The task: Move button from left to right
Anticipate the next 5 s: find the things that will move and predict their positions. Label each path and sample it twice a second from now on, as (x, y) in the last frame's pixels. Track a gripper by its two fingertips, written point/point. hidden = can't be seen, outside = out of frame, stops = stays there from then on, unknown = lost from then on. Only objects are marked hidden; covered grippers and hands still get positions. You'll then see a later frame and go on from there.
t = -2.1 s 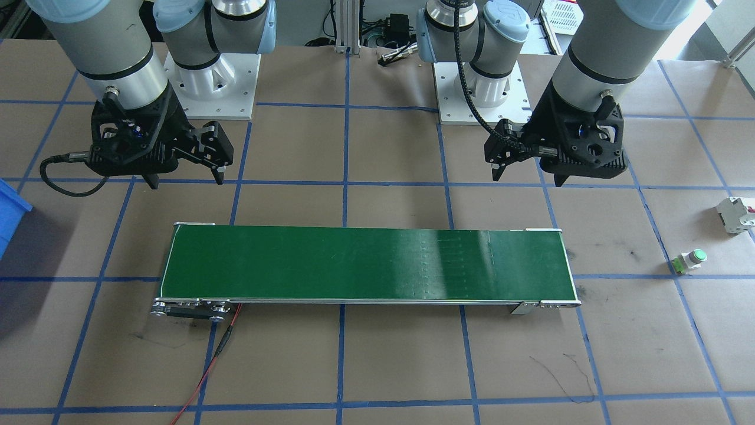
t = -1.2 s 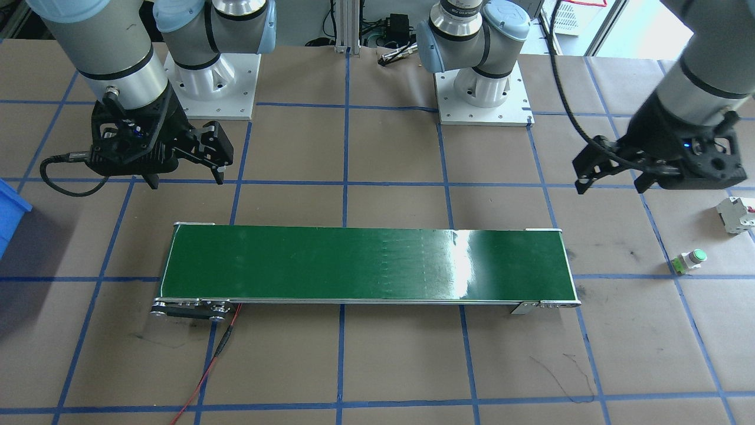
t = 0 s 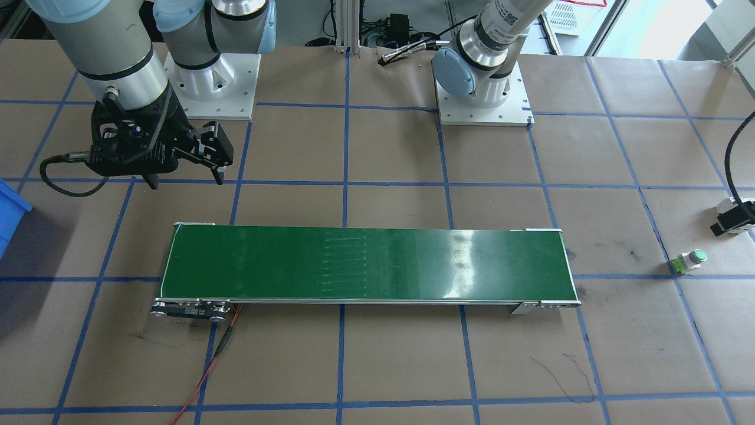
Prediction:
green push button with white base: (689, 260) (689, 260) (689, 260) (689, 260) (692, 261) (671, 262) (633, 264) (595, 265) (571, 264) (559, 263) (543, 263)
right gripper: (715, 233)/(720, 217) (701, 244)/(704, 230) (687, 255)/(689, 244) (674, 266)/(675, 256) (681, 265)/(682, 257) (662, 264)/(661, 255) (623, 264)/(622, 250) (585, 263)/(584, 245) (562, 262)/(561, 244) (553, 262)/(552, 244) (545, 251)/(544, 233)

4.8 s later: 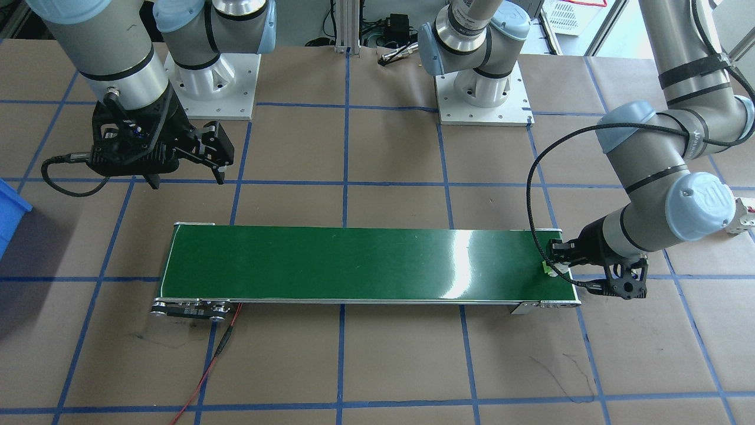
green push button with white base: (554, 263) (529, 262) (504, 262) (479, 261) (452, 261) (426, 261) (399, 261) (371, 261) (343, 260) (315, 260) (287, 260)
left gripper: (221, 183)/(230, 161) (221, 183)/(230, 161) (221, 183)/(231, 161) (222, 184)/(232, 162) (228, 207)/(237, 187) (234, 230)/(243, 211) (235, 243)/(243, 223) (234, 247)/(241, 227) (234, 247)/(239, 227) (237, 246)/(241, 226) (257, 247)/(259, 227)
right gripper: (551, 262)/(550, 244) (538, 238)/(536, 218) (526, 213)/(522, 191) (514, 190)/(508, 166) (506, 186)/(501, 162) (499, 181)/(493, 158) stops

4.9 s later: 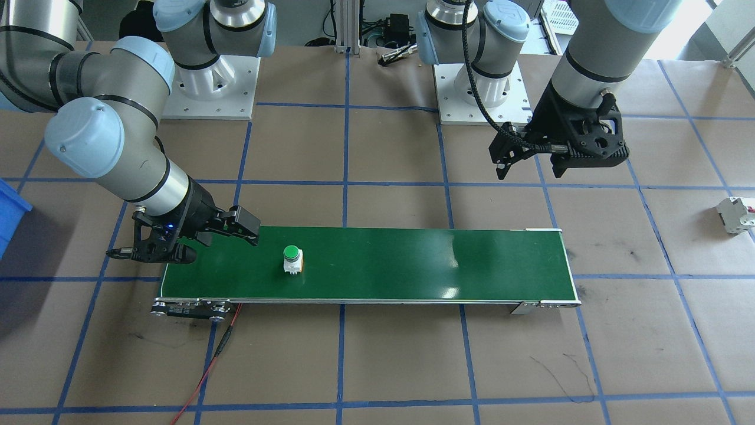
green push button with white base: (293, 260) (264, 260) (239, 260) (214, 261) (161, 264) (59, 273) hidden hidden hidden hidden hidden
left gripper: (255, 244)/(257, 224) (265, 258)/(268, 238) (251, 263)/(254, 243) (228, 265)/(234, 247) (177, 270)/(184, 250) (75, 280)/(81, 254) outside outside outside outside outside

